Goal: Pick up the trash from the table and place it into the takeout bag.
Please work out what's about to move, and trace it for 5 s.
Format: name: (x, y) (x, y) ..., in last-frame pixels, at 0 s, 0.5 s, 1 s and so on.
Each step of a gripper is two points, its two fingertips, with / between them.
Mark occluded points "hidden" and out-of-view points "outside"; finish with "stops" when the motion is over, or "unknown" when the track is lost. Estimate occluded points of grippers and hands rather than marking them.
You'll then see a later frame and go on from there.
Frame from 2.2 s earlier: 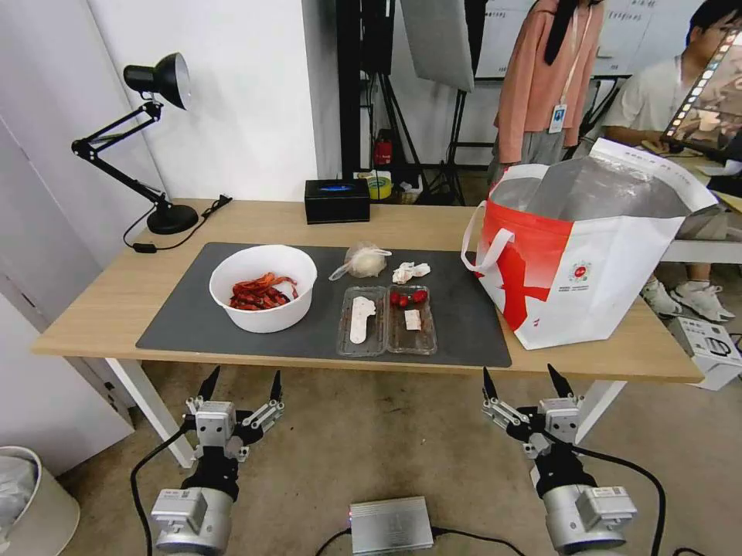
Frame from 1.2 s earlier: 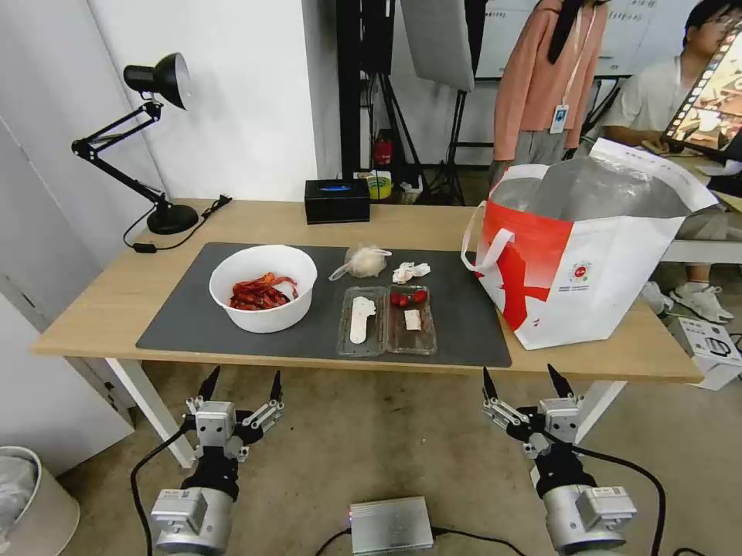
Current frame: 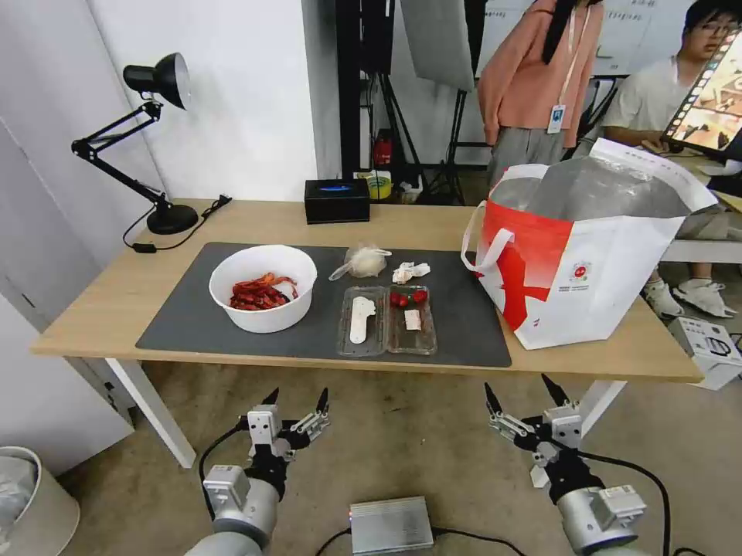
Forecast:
robot's left gripper: (276, 392)/(327, 390) (282, 393)/(329, 383) (319, 389)/(350, 363) (344, 378)/(366, 342) (360, 369)/(381, 331) (376, 367)/(397, 329) stops
robot's right gripper: (544, 379)/(487, 387) (539, 371)/(483, 382) (538, 370)/(482, 381) (533, 373)/(477, 384) (531, 373)/(476, 384) stops

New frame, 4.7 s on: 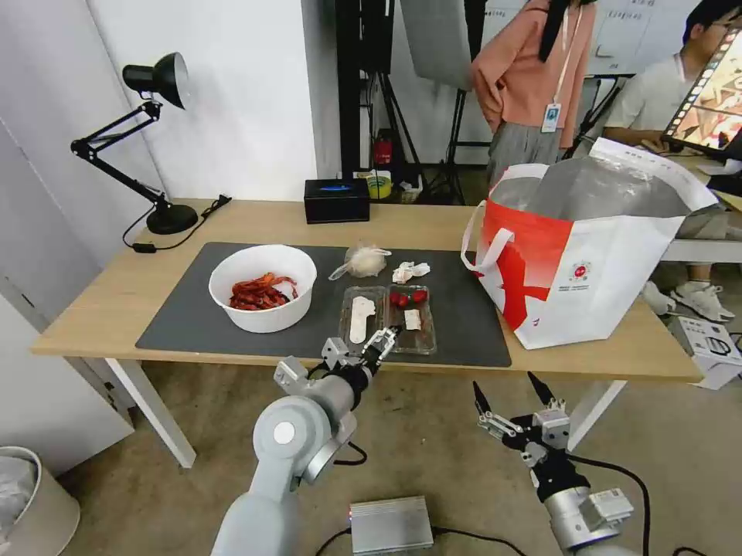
clear plastic clamshell container: (387, 321) (387, 321) (387, 319) (386, 318) (387, 316) (389, 313) (394, 312) (401, 311) (406, 314) stops
robot's left gripper: (379, 364)/(400, 326) (376, 361)/(396, 323) (377, 358)/(396, 320) (370, 353)/(388, 313) (365, 340)/(380, 300) (362, 332)/(376, 291) (362, 320)/(375, 279) (378, 319)/(394, 279) (397, 326)/(415, 287) (402, 312)/(427, 291) (401, 317)/(411, 316)

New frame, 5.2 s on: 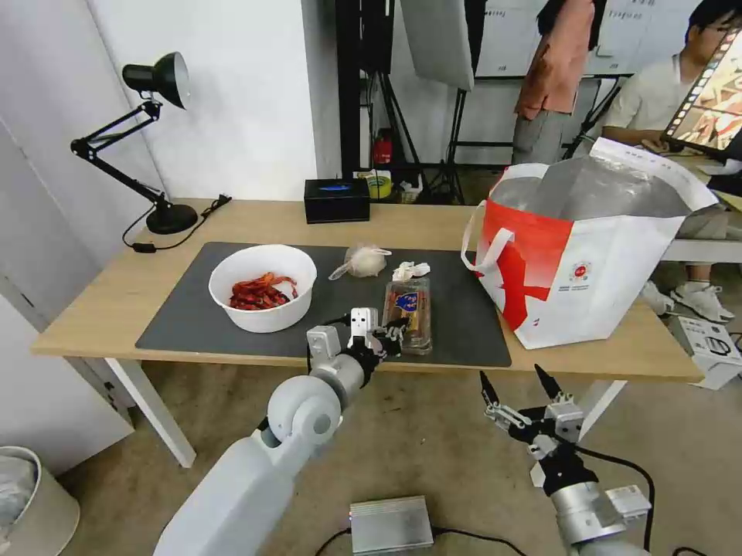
robot's left gripper: (405, 320)/(407, 320) (409, 333)/(409, 333) (415, 338)/(415, 338) (428, 336)/(429, 336) (427, 332)/(428, 332) (421, 330)/(421, 330) (416, 327)/(417, 327) stops
robot's right gripper: (537, 368)/(483, 375) (537, 340)/(495, 331) (508, 328)/(490, 301) (497, 325)/(480, 296) (485, 315)/(468, 285) (479, 311)/(464, 281) (465, 308)/(450, 278) (454, 313)/(436, 282) (443, 313)/(421, 282) (435, 313)/(412, 282) (426, 313)/(403, 281)

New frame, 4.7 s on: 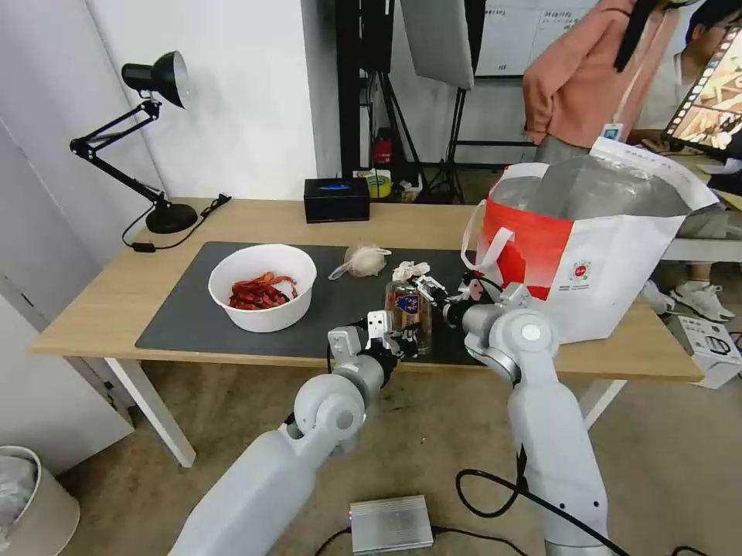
clear plastic clamshell container: (407, 319) (407, 319) (404, 318) (401, 317) (401, 317) (400, 317) (403, 307) (417, 289) (433, 251) (471, 209) (525, 170)
robot's left gripper: (420, 324)/(420, 324) (419, 323)/(419, 323) (419, 321)/(419, 321) (421, 317)/(421, 317) (422, 314)/(422, 314) (393, 297)/(394, 297) (366, 305)/(367, 305) (349, 316)/(372, 313) (317, 327)/(361, 322) (314, 336)/(358, 331) (315, 340)/(359, 334)
robot's right gripper: (432, 312)/(409, 281) (425, 313)/(403, 281) (418, 309)/(401, 286) (414, 308)/(409, 301) (414, 308)/(414, 308) (413, 308)/(413, 307) (415, 296)/(415, 296) (431, 271)/(431, 271) (446, 233)/(446, 233) (493, 179)/(493, 179) (556, 141)/(556, 141)

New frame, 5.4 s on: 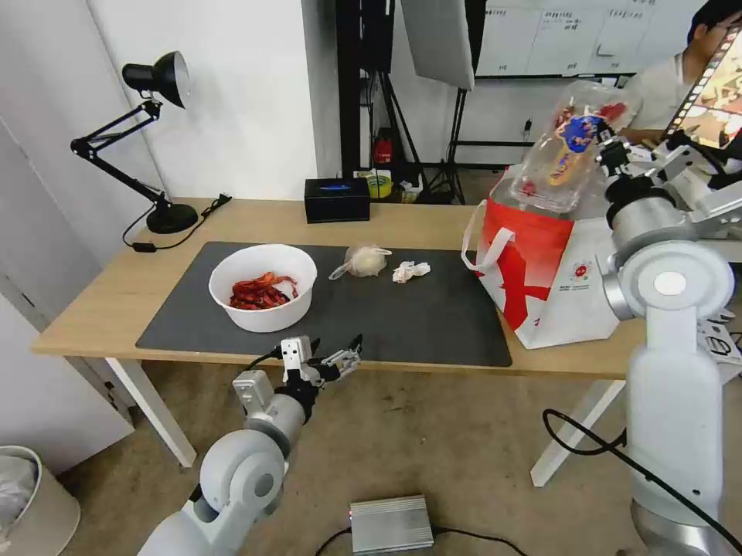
clear plastic clamshell container: (574, 147) (597, 159) (596, 158) (593, 161) (589, 169) hidden hidden hidden hidden hidden hidden
robot's left gripper: (318, 342)/(362, 336) (320, 342)/(364, 336) (321, 343)/(365, 337) (322, 345)/(365, 339) (324, 345)/(367, 339) (323, 344)/(366, 338) (320, 343)/(363, 336) (313, 341)/(357, 333) (259, 324)/(308, 327) (232, 331)/(281, 341) (228, 338)/(276, 352)
robot's right gripper: (606, 127)/(606, 127) (632, 140)/(632, 139) (631, 140)/(630, 140) (628, 141)/(628, 141) (619, 154)/(619, 154) (618, 168)/(607, 144) (617, 176)/(597, 131) (564, 166)/(535, 140) (517, 254)/(469, 262) (511, 315)/(463, 325) (508, 335)/(461, 346)

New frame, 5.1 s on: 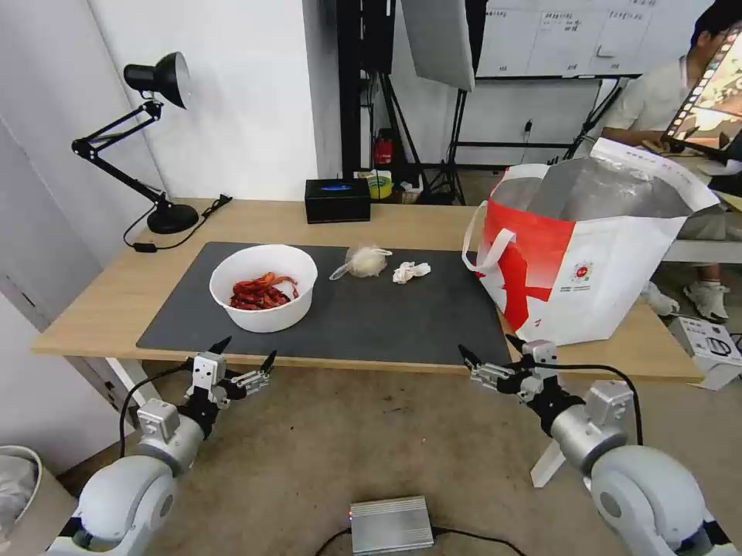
robot's left gripper: (228, 340)/(276, 353) (232, 336)/(279, 349) (234, 335)/(281, 348) (255, 332)/(300, 346) (256, 331)/(301, 344) (256, 330)/(301, 343) (259, 330)/(304, 342) stops
robot's right gripper: (507, 340)/(460, 351) (504, 345)/(458, 355) (504, 338)/(457, 348) (506, 308)/(462, 312) (459, 277)/(420, 273) (447, 261)/(407, 255) (436, 261)/(397, 257) (431, 265)/(393, 264) (428, 264)/(391, 264) (426, 270)/(392, 270) (416, 274)/(403, 274)

